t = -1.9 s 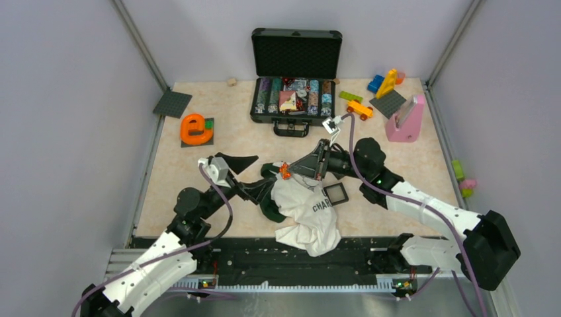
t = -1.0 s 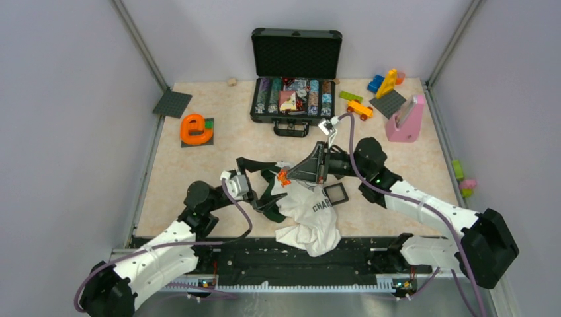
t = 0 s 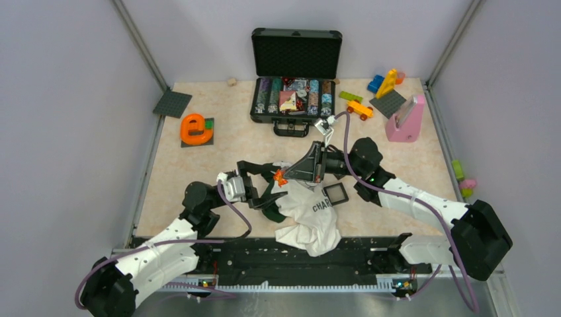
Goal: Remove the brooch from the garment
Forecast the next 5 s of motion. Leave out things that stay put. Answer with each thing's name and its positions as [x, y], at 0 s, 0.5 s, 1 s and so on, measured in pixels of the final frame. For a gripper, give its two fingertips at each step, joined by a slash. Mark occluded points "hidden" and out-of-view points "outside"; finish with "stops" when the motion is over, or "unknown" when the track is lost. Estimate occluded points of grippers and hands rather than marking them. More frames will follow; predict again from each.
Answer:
orange leaf brooch: [280, 177] [279, 176] [278, 175] [267, 174] [256, 175] [255, 177] [265, 178] [271, 180] stops
white and green printed shirt: [302, 208] [302, 208] [302, 208] [301, 208] [296, 204] [257, 168] stops
round grey brooch: hidden hidden hidden [283, 172] [269, 172] [212, 155] stops
robot's left gripper: [281, 168]/[287, 191] [281, 170]/[286, 187] [279, 168]/[284, 183] [266, 167]/[273, 181] [254, 169]/[264, 180] [252, 172]/[262, 182] [266, 176]/[273, 186] stops
robot's right gripper: [283, 174]/[283, 174] [282, 175]/[282, 175] [283, 176]/[285, 171] [299, 185]/[315, 176] [282, 186]/[292, 181] [245, 147]/[263, 137] [325, 163]/[347, 158] [341, 155]/[362, 156] [333, 159]/[351, 160] [324, 167]/[344, 163] [328, 171]/[346, 165]

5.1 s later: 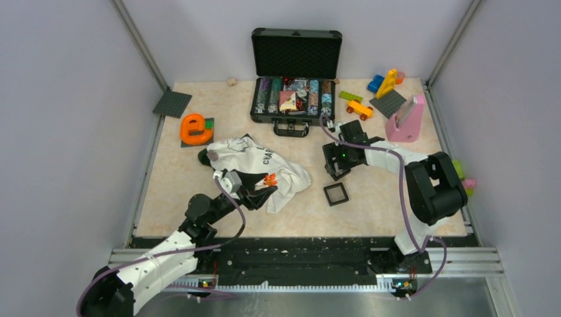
orange leaf brooch: [270, 180] [271, 181] [272, 181] [270, 183] [268, 186] [260, 184] [253, 182] [253, 182] [259, 187] [266, 192] [271, 194]
black square display box: [337, 168] [326, 164] [322, 162] [315, 174] [308, 191] [290, 214] [269, 207] [265, 192] [279, 195] [294, 209] [298, 211]
robot's left gripper: [269, 175]/[276, 185] [270, 176]/[278, 186] [271, 177]/[278, 187] [270, 179]/[277, 190] [270, 186]/[277, 196] [257, 178]/[266, 188] [251, 178]/[260, 186] [250, 178]/[259, 186] [258, 182]/[266, 191] [265, 189]/[272, 199] [270, 188]/[276, 199]
robot's right gripper: [328, 171]/[345, 165] [317, 164]/[332, 160] [315, 160]/[329, 158] [316, 171]/[329, 171] [311, 186]/[323, 185] [284, 211]/[295, 208] [262, 209]/[274, 207] [256, 176]/[268, 176] [274, 188]/[286, 188] [292, 203]/[303, 205] [295, 202]/[306, 205]

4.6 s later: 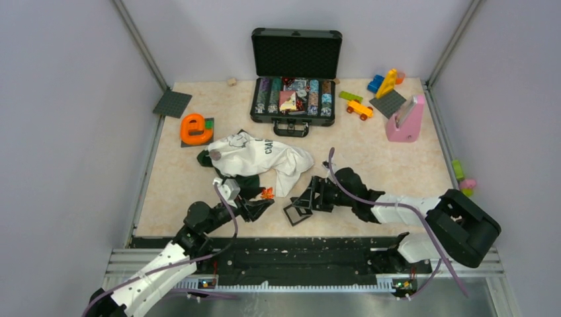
orange leaf brooch: [267, 193] [272, 195] [277, 200] [283, 204] [288, 203] [292, 202] [293, 204] [294, 205] stops
robot's left gripper: [267, 189]/[273, 199] [271, 189]/[277, 200] [279, 197]/[284, 209] [282, 201]/[286, 213] [288, 199]/[292, 211] [293, 198]/[297, 209] [296, 199]/[299, 210] stops

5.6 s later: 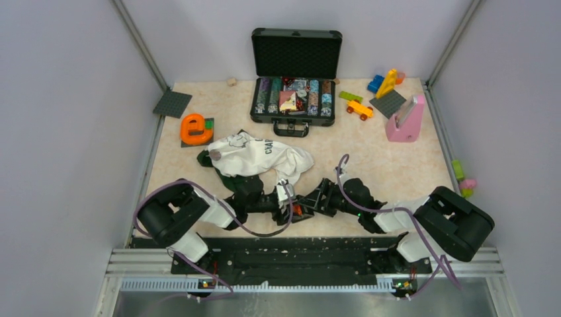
orange leaf brooch: [296, 209] [298, 208] [300, 206] [301, 204] [302, 205] [302, 206] [303, 207] [305, 205] [310, 186] [327, 169] hidden
black square display box: [300, 210] [302, 208] [304, 206] [306, 204] [305, 204] [304, 205] [303, 206] [305, 204] [310, 185] [326, 170] [344, 158]
robot's left gripper: [298, 200]/[301, 216] [287, 191]/[294, 209] [281, 188]/[289, 201] [288, 196]/[291, 203] [294, 202]/[294, 204] [296, 204]/[296, 205] [299, 203]/[299, 204] [289, 197]/[290, 199] [270, 180]/[279, 186] [265, 177]/[275, 182] [261, 174]/[273, 180]
robot's right gripper: [299, 201]/[309, 206] [302, 200]/[314, 204] [305, 195]/[319, 197] [302, 196]/[316, 198] [300, 198]/[313, 200] [299, 198]/[311, 201] [299, 199]/[312, 202] [300, 197]/[313, 200] [304, 181]/[319, 184] [319, 165]/[335, 168] [338, 154]/[355, 158]

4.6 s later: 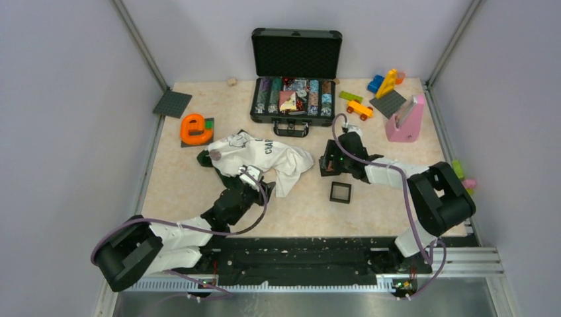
orange leaf brooch: [330, 166] hidden [350, 155] [350, 155] hidden hidden [350, 155] [350, 155] [350, 155] hidden hidden
white and green printed shirt: [254, 161] [254, 161] [254, 161] [254, 161] [254, 161] [254, 149] [253, 118] [252, 150] [259, 180] stops
black square display box: [330, 166] [348, 156] [350, 156] [350, 156] [350, 156] [350, 156] [350, 156] [350, 156] [350, 156] hidden [350, 156]
round grey brooch: [215, 154] [215, 154] [215, 154] hidden hidden hidden hidden hidden hidden hidden [245, 199]
robot's left gripper: [265, 177]/[275, 182] [259, 173]/[273, 179] [244, 174]/[266, 177] [219, 174]/[237, 165] [220, 173]/[233, 164] [225, 163]/[225, 163] [209, 89]/[209, 89] [207, 134]/[207, 134] [249, 196]/[249, 196] [256, 219]/[268, 218] [222, 188]/[242, 178]
robot's right gripper: [323, 162]/[339, 165] [340, 153]/[357, 157] [342, 153]/[365, 156] [320, 147]/[341, 146] [289, 152]/[300, 148] [294, 149]/[294, 149] [298, 93]/[299, 92] [302, 129]/[302, 129] [301, 195]/[302, 194] [283, 170]/[297, 165] [288, 170]/[302, 165]

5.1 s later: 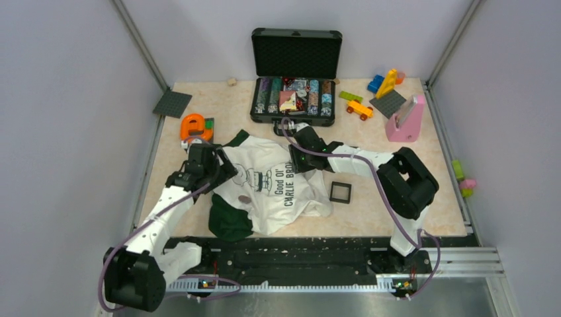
round grey brooch: [245, 199] [245, 199] [245, 199] [245, 199] [245, 199] [245, 199] [246, 199] [246, 197] [243, 189] [244, 180] [254, 182]
robot's left gripper: [217, 183]/[236, 171] [216, 191]/[231, 179] [216, 200]/[224, 193] [210, 204]/[221, 193] [228, 198]/[237, 191] [241, 202]/[249, 197] [239, 202]/[246, 197] [242, 197]/[243, 196] [239, 187]/[239, 187] [242, 177]/[242, 177] [252, 183]/[252, 183]
robot's right gripper: [293, 169]/[299, 167] [304, 163]/[305, 163] [302, 140]/[305, 140] [270, 171]/[282, 164] [251, 192]/[256, 186] [261, 204]/[263, 202] [263, 206]/[264, 206] [263, 206]/[263, 205] [263, 203]/[264, 202] [263, 190]/[265, 187] [265, 184]/[270, 180]

